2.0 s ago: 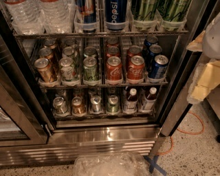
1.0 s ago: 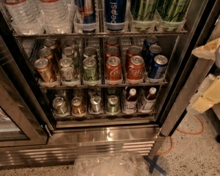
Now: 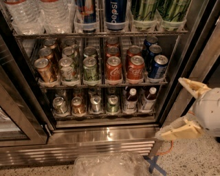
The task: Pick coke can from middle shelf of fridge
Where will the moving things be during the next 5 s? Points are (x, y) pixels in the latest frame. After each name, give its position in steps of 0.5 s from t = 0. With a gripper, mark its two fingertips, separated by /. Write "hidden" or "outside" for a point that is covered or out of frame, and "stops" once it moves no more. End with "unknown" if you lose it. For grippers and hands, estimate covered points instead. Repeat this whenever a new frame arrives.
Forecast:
robot gripper: (157, 136)/(179, 80) (153, 129)/(179, 73) (151, 126)/(180, 73) (145, 126)/(180, 82) (142, 122)/(181, 82) (140, 121)/(179, 82) (134, 118)/(174, 82) (126, 114)/(167, 81) (118, 112)/(159, 81) (110, 109)/(151, 80) (106, 105)/(147, 78)

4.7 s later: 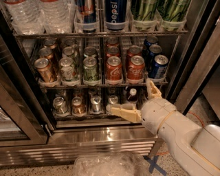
robot gripper: (107, 108)/(148, 80) (106, 104)/(146, 78) (104, 99)/(143, 76) (105, 100)/(143, 77) (106, 100)/(142, 78) (109, 96)/(138, 78) (113, 91)/(133, 80) (115, 89)/(130, 81) (110, 95)/(136, 78) (113, 91)/(132, 80) (110, 91)/(133, 78)

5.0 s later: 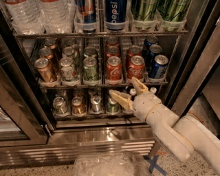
robot gripper: (110, 91)/(133, 78) (109, 89)/(129, 76) (108, 85)/(127, 73) (108, 82)/(125, 69) (107, 79)/(124, 65) (104, 76)/(123, 64) (102, 73)/(122, 63) (101, 71)/(121, 62) (103, 69)/(121, 62) (104, 69)/(121, 62) (104, 68)/(121, 61)

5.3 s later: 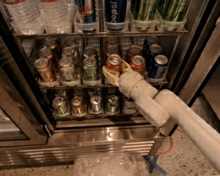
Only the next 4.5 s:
red coke can: (114, 67) (112, 66) (109, 67) (106, 68) (111, 70) (113, 74) (111, 81) (109, 92) (110, 102) (110, 109)
red coke can: (112, 58) (113, 60) (113, 63) (114, 68) stops
red coke can: (112, 48) (112, 50) (112, 53) (113, 57) stops
robot gripper: (103, 67)/(121, 60) (101, 66)/(119, 58) (98, 68)/(116, 58) (95, 71)/(113, 58) (100, 73)/(118, 59) (103, 75)/(121, 62) (100, 83)/(118, 68) (98, 95)/(115, 78) (99, 107)/(116, 89) (99, 115)/(116, 96)

